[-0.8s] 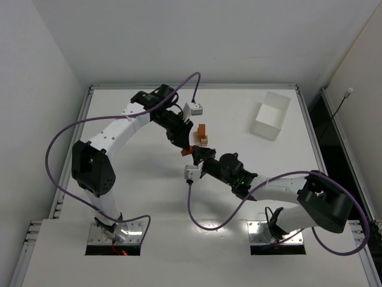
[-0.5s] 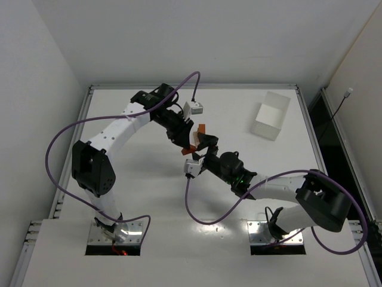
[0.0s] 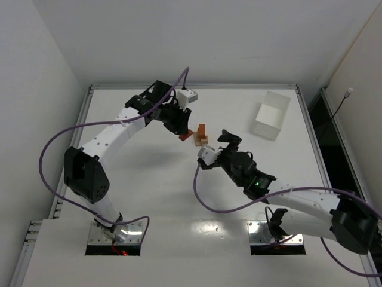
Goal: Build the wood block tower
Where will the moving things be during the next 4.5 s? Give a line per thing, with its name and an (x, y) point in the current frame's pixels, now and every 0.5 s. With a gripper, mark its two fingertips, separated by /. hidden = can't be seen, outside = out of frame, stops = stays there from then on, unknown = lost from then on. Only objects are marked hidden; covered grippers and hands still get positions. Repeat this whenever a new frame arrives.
reddish-brown wood block: (186, 135) (191, 123) (196, 128) (198, 130) (200, 129) stops
robot's left gripper: (186, 130)/(188, 133) (192, 116)/(196, 117) (197, 125)/(201, 126) (199, 126)/(203, 127) (201, 125)/(205, 126) (202, 126)/(206, 126) (203, 125)/(207, 126) (202, 126)/(206, 127) (198, 123)/(208, 125) (184, 109)/(202, 113)
robot's right gripper: (210, 149)/(221, 132) (254, 140)/(273, 135) (259, 137)/(279, 135) (259, 138)/(278, 136) (258, 138)/(277, 136) (257, 138)/(275, 136) (256, 136)/(275, 134) (255, 136)/(273, 134) stops

